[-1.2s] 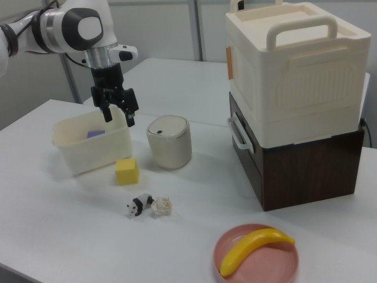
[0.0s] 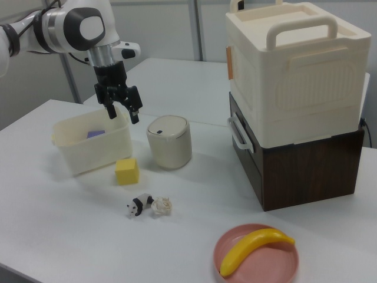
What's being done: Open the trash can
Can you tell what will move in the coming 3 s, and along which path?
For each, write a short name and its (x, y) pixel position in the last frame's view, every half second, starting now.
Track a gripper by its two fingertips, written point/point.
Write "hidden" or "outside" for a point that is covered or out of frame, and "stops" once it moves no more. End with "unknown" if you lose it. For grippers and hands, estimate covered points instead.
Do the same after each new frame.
black robot gripper: (112, 118)/(135, 123) (128, 121)/(142, 124) (143, 124)/(149, 125) (153, 125)/(156, 125) (159, 124)/(162, 124) (140, 119)/(153, 122) (119, 114)/(143, 119)

